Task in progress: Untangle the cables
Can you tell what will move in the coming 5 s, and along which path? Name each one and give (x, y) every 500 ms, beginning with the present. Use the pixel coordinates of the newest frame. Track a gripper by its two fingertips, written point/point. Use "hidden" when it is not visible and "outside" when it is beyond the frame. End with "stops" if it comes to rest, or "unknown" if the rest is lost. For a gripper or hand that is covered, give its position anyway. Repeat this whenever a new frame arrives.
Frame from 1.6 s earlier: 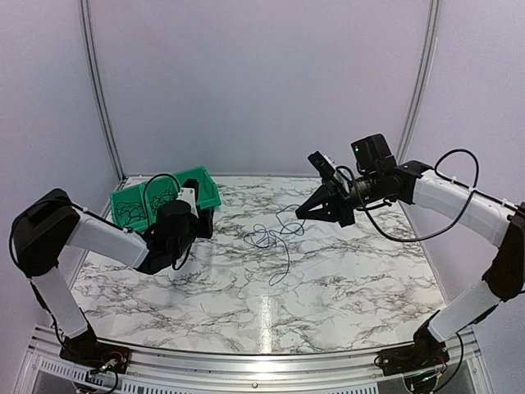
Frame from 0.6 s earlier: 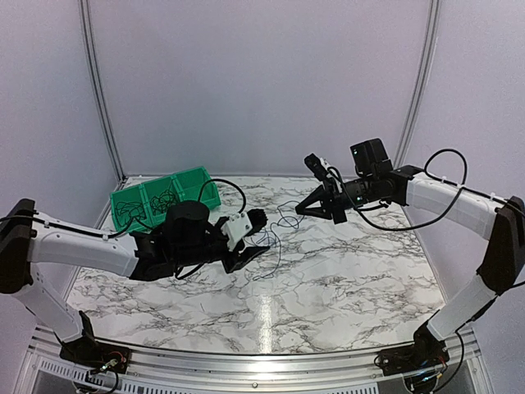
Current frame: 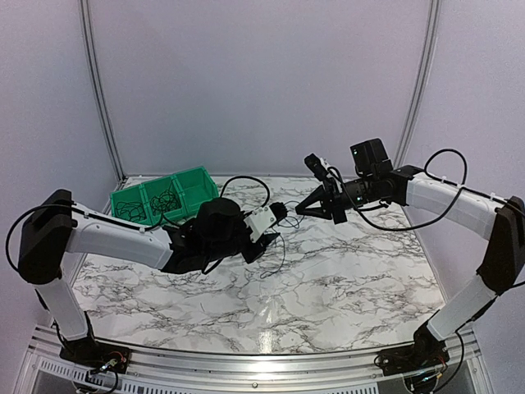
thin blue cable: (285, 228) (279, 224) (273, 218) (261, 204) (228, 171) (205, 169) (200, 179) (197, 184) (195, 187) (197, 190) (195, 192)
robot's left gripper: (271, 225)/(277, 235) (269, 224)/(270, 225) (255, 210)/(256, 210) (242, 190)/(242, 191) (211, 153)/(211, 153) (189, 145)/(189, 145) (189, 160)/(190, 160) (185, 170)/(185, 170) (185, 169)/(185, 169) (187, 182)/(187, 182) (182, 185)/(182, 185)
robot's right gripper: (297, 211)/(297, 211) (299, 208)/(299, 208) (300, 216)/(302, 214) (303, 217)/(307, 213) (307, 210)/(312, 205) (313, 206)/(317, 200) (341, 226)/(345, 219) (339, 232)/(343, 227) stops

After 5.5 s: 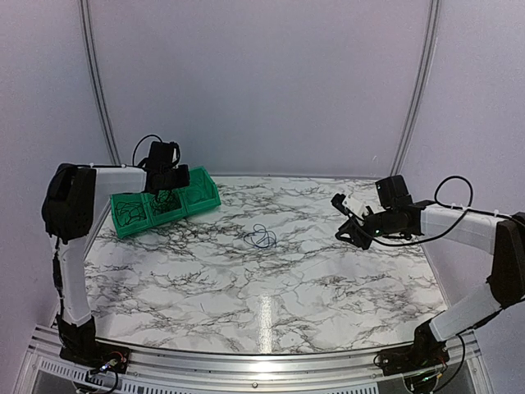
thin blue cable: (261, 237) (261, 237) (261, 237) (261, 237) (261, 237) (258, 235) (251, 227) (255, 232) (256, 232) (250, 232) (252, 234)
robot's left gripper: (183, 177)/(183, 177) (186, 182)/(193, 181) (171, 170)/(185, 169) (145, 194)/(170, 192) (162, 212)/(181, 212) (201, 226)/(218, 231) (230, 215)/(245, 220) (239, 207)/(249, 208) (247, 205)/(256, 206) (221, 231)/(232, 231) (232, 231)/(242, 233)
robot's right gripper: (337, 236)/(340, 230) (337, 236)/(340, 230) (331, 231)/(334, 225) (280, 227)/(282, 221) (263, 233)/(267, 229) (263, 232)/(264, 232) (255, 221)/(255, 221) stops

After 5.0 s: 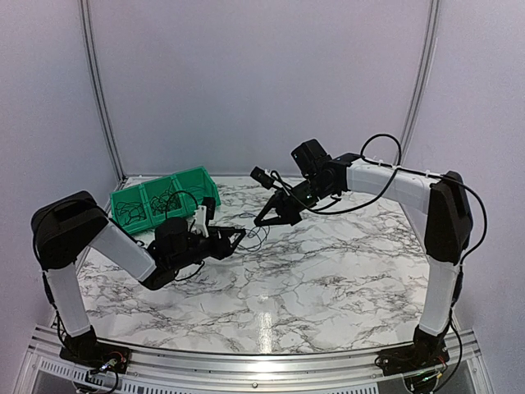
thin blue cable: (252, 234) (254, 226) (254, 216) (251, 222) (245, 230) (237, 234) (236, 239) (230, 243) (222, 246) (217, 249) (228, 250)
robot's left gripper: (235, 231)/(245, 233) (247, 230)/(247, 230) (229, 237)/(229, 237) (216, 235)/(216, 235) (189, 213)/(190, 213) (171, 208)/(173, 208) (154, 201)/(154, 201) (142, 196)/(142, 195) (145, 204)/(145, 204) (149, 210)/(149, 210) (182, 217)/(182, 217)
robot's right gripper: (256, 224)/(256, 224) (260, 220)/(260, 220) (283, 183)/(283, 183) (299, 198)/(299, 198) (308, 238)/(308, 238) (302, 257)/(302, 257) (314, 269)/(314, 269) (309, 265)/(309, 264) (314, 270)/(316, 262) (270, 250)/(273, 242) (255, 259)/(258, 250)

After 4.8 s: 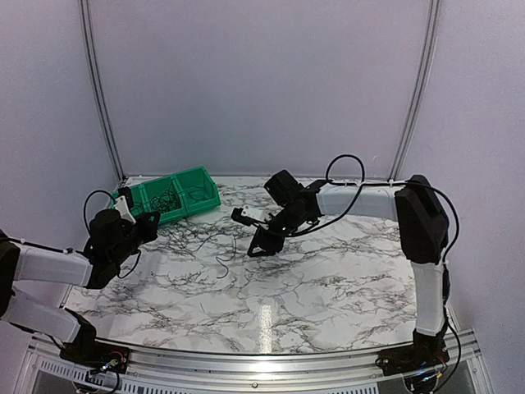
thin blue cable: (217, 249) (243, 251) (249, 254) (249, 254) (249, 254) (249, 260) (223, 231) (204, 187) (193, 163) (195, 184) (196, 190)
robot's left gripper: (159, 214)/(159, 214) (234, 231)/(240, 232) (228, 230)/(240, 237) (234, 246)/(242, 262) (248, 250)/(250, 265) (249, 264)/(249, 264) (233, 238)/(233, 238) (211, 172)/(211, 172) (196, 146)/(196, 146) (200, 173)/(200, 173) (198, 177)/(206, 181)
robot's right gripper: (250, 254)/(254, 246) (280, 253)/(284, 243) (309, 248)/(313, 239) (309, 250)/(313, 241) (309, 251)/(312, 241) (309, 253)/(312, 244) (310, 255)/(312, 246) (310, 256)/(313, 247) (310, 258)/(313, 249) stops

